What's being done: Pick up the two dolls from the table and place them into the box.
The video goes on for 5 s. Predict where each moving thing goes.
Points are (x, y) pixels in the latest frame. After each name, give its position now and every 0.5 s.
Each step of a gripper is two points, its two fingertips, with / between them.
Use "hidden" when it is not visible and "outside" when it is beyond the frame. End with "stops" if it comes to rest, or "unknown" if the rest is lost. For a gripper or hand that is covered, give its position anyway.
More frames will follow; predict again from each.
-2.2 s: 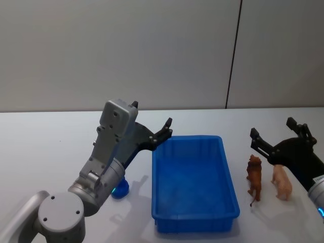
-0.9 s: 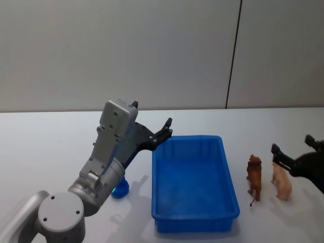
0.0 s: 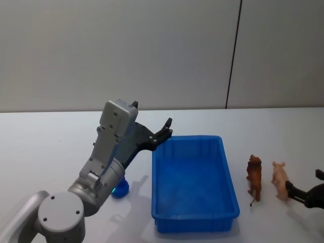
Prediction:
pink toy pig: (281, 181) (281, 181) (281, 181) (275, 177) (278, 169) (282, 143) (268, 125) (233, 132) (218, 150) (210, 169) (203, 188)
robot's right gripper: (288, 185)/(316, 174) (278, 193)/(304, 181) (272, 195)/(296, 184) (270, 189)/(283, 184) (273, 181)/(283, 178) (280, 157)/(291, 153) (267, 137)/(278, 131) (231, 145)/(240, 138) (211, 163)/(223, 152) (207, 170)/(229, 152) (226, 173)/(250, 157)

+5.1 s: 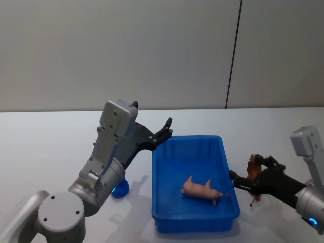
pink toy pig: (201, 191) (201, 191) (201, 191) (201, 191) (201, 191) (201, 191) (201, 191) (202, 193) (204, 199) stops
brown toy lion: (254, 177) (254, 177) (254, 177) (252, 173) (251, 160) (250, 147) (239, 138) (211, 144) (184, 172) (188, 171) (188, 171)
robot's right gripper: (231, 175)/(255, 159) (246, 186)/(271, 173) (244, 192)/(268, 179) (241, 191)/(259, 182) (251, 184)/(258, 180) (255, 167)/(263, 163) (242, 149)/(250, 144) (219, 155)/(225, 150) (206, 167)/(221, 152) (222, 164)/(245, 146) (236, 164)/(260, 146)

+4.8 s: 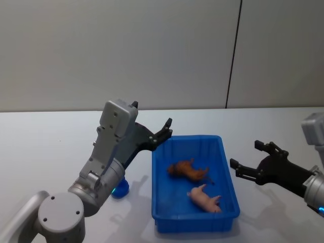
small blue toy duck: (119, 186) (119, 186) (119, 186) (119, 186) (119, 186) (119, 186) (120, 185) (121, 179) (134, 169) (156, 158) (169, 151)
robot's left gripper: (136, 103)/(168, 119) (122, 116)/(154, 131) (107, 145)/(139, 158) (103, 163)/(134, 174) (106, 169)/(134, 181) (107, 176)/(135, 187) (112, 179)/(130, 186) (115, 177)/(128, 183) (118, 155)/(129, 160) (149, 137)/(158, 142) (173, 135)/(192, 147)
robot's right gripper: (233, 164)/(256, 146) (239, 164)/(263, 146) (241, 164)/(265, 146) stops

